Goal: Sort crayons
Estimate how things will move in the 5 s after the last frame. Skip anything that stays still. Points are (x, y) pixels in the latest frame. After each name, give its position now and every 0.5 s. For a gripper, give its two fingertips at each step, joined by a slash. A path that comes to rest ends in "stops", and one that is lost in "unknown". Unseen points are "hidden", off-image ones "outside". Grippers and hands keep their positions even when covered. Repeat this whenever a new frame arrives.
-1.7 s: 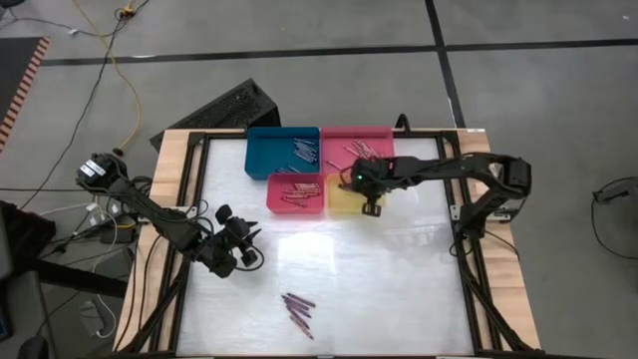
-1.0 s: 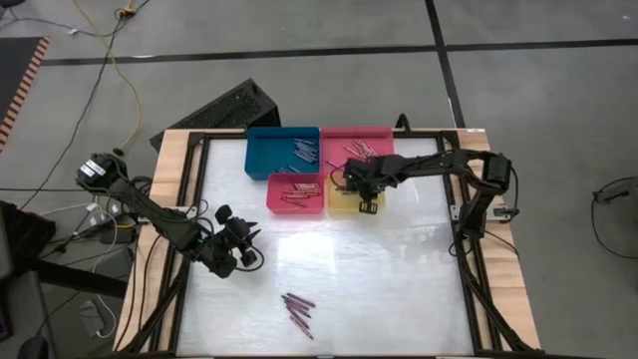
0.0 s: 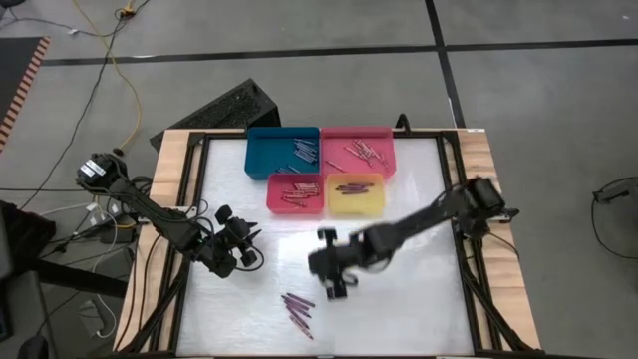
purple crayon: (301, 300) (301, 300) (301, 300) (302, 299) (303, 297) (303, 296) (304, 296) (305, 296) (307, 293) (310, 289) (312, 286)
robot's right gripper: (313, 270)/(312, 263) (311, 304)/(310, 297) (312, 306)/(311, 299) (313, 302)/(313, 296) (311, 297)/(311, 290) (306, 296)/(306, 290) (303, 300)/(304, 293) (305, 300)/(305, 293) (311, 297)/(311, 291) (312, 293)/(313, 293) (313, 289)/(313, 288)

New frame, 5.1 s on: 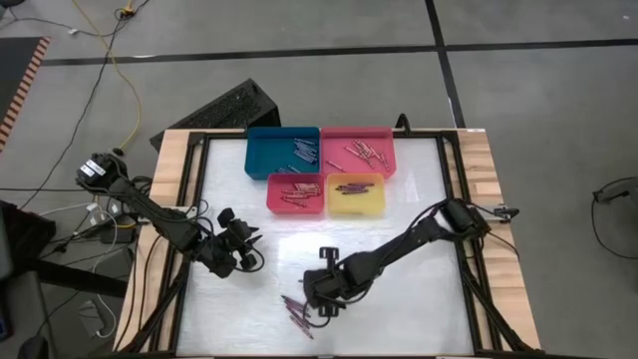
purple crayon: (313, 285) hidden hidden hidden (356, 193) (358, 203) (356, 208) stops
robot's right gripper: (316, 282)/(316, 282) (350, 212)/(350, 212) (368, 178)/(368, 177) (360, 187)/(360, 186) (363, 195)/(363, 193) (358, 191)/(359, 188) (328, 212)/(328, 209) (312, 287)/(312, 282) (307, 301)/(307, 297) (311, 305)/(311, 301) (311, 306)/(311, 302)

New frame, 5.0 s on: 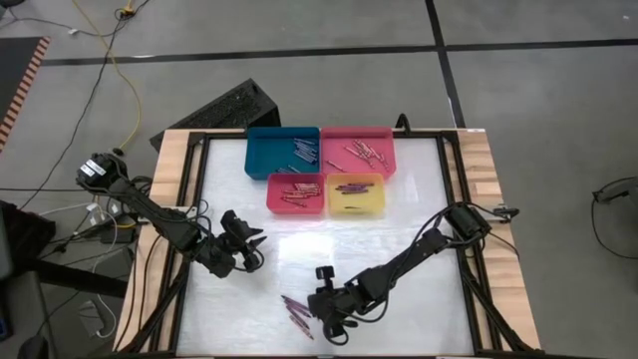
robot's left gripper: (265, 231)/(267, 236) (265, 232)/(268, 237) (266, 230)/(268, 235) (267, 238)/(270, 243) (267, 243)/(270, 247) (268, 263)/(268, 269) (262, 269)/(263, 275) stops
robot's right gripper: (311, 306)/(311, 302) (308, 300)/(308, 296) (311, 306)/(311, 302) (304, 294)/(305, 290) (306, 303)/(307, 298) (295, 312)/(296, 307) (294, 304)/(295, 299) (303, 299)/(304, 294) (300, 300)/(303, 290) (300, 305)/(303, 296) (303, 307)/(306, 297)

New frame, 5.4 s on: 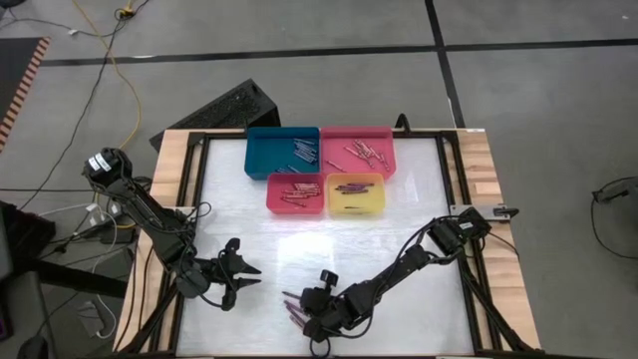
purple crayon: (297, 297) (299, 294) (324, 251) (340, 218) (346, 203) (350, 191) stops
robot's right gripper: (306, 299)/(308, 294) (307, 292)/(307, 292) (328, 253)/(328, 252) (367, 202)/(367, 201) (368, 193)/(368, 193) (365, 193)/(365, 192) (362, 196)/(364, 193) (339, 209)/(341, 202) (314, 281)/(316, 272) (296, 308)/(298, 299) (300, 311)/(302, 302)

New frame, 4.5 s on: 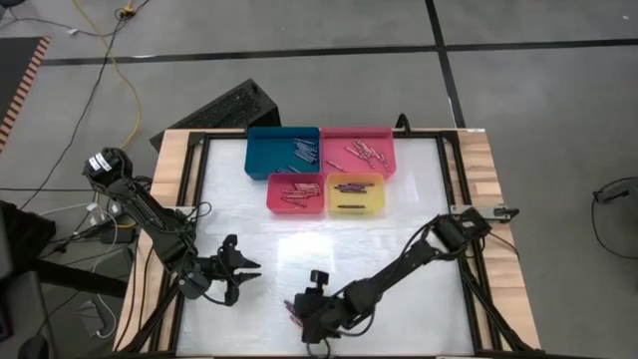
pink crayon: (301, 327) (301, 327) (298, 330) (289, 338) (282, 343) stops
robot's left gripper: (262, 267)/(262, 274) (261, 267)/(262, 274) (261, 267)/(262, 273) (261, 267)/(262, 274) (254, 301)/(252, 308) (258, 315)/(256, 322) (259, 314)/(257, 321) stops
robot's right gripper: (296, 308)/(298, 299) (300, 311)/(302, 302) (303, 310)/(306, 301) (301, 305)/(304, 297) (294, 313)/(297, 304) (296, 311)/(299, 302) (298, 310)/(301, 302) (300, 309)/(304, 302) (304, 303)/(304, 303) (304, 283)/(304, 283) (332, 225)/(332, 225)

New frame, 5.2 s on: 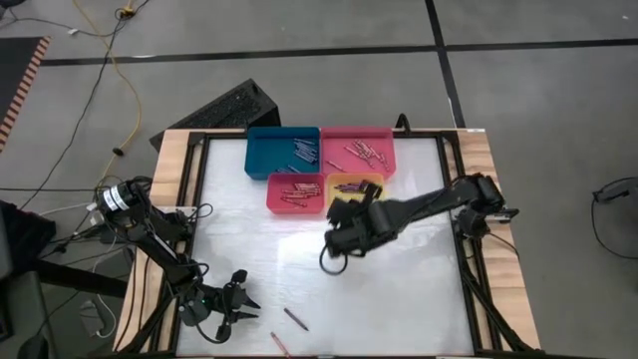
robot's right gripper: (346, 204)/(346, 204) (372, 179)/(372, 179) (362, 192)/(363, 192) (360, 194)/(361, 193) (351, 195)/(353, 191) (312, 227)/(314, 221) (293, 300)/(293, 293) (283, 317)/(284, 310) (287, 315)/(289, 308) (292, 317)/(294, 311) (295, 319)/(297, 313)

